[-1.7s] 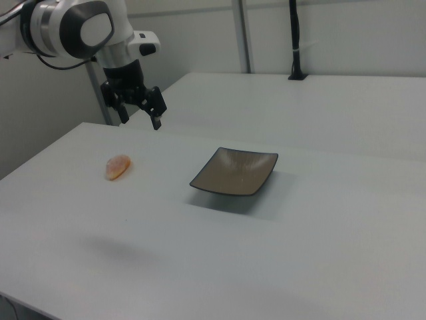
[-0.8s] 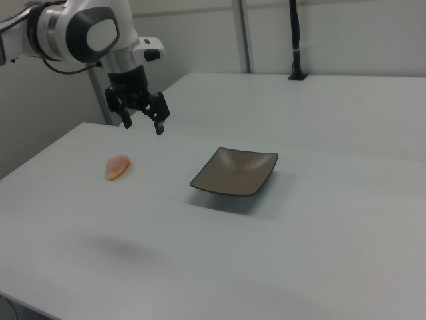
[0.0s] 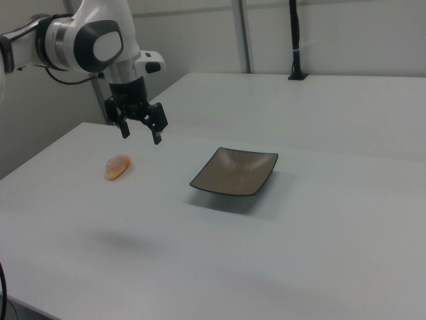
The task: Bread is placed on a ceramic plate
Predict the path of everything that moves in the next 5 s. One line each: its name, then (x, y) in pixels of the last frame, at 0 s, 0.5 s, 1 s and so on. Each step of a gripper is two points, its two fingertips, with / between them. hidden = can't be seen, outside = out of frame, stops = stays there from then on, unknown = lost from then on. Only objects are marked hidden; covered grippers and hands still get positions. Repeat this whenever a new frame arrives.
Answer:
bread roll: (118, 167) (118, 167) (118, 167) (118, 167) (118, 167) (118, 167) (118, 167) (118, 167) (116, 165) (116, 153) (117, 141)
gripper: (158, 143)/(129, 137) (143, 127)/(114, 124) (129, 117)/(103, 113) (124, 126)/(100, 122) (121, 142)/(98, 139) (123, 156)/(100, 154) (123, 163)/(101, 161) (126, 166)/(104, 165) (121, 167)/(111, 166) (118, 165)/(113, 164) (119, 141)/(114, 141)

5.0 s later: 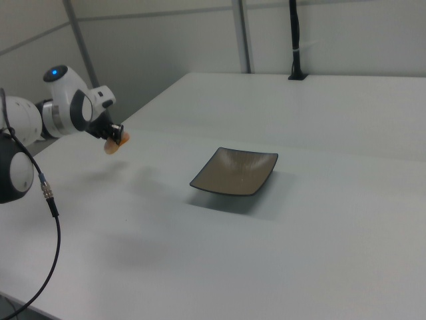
bread roll: (116, 142) (118, 127) (124, 114) (159, 119) (199, 129) (220, 144) (231, 159) (235, 173) stops
gripper: (119, 143)/(114, 142) (121, 119)/(115, 118) (126, 116)/(119, 116) (162, 120)/(155, 121) (203, 129)/(196, 130) (226, 142)/(219, 143) (237, 160)/(231, 161) (240, 172)/(232, 173) (247, 173)/(225, 173) (250, 160)/(222, 162) (238, 133)/(208, 131)

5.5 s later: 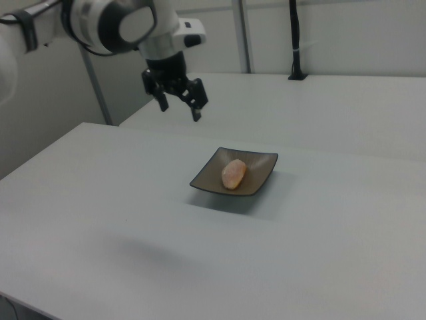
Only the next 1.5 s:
gripper: (197, 119)/(167, 110) (150, 123)/(124, 112) (155, 121)/(128, 112) (158, 121)/(130, 113)

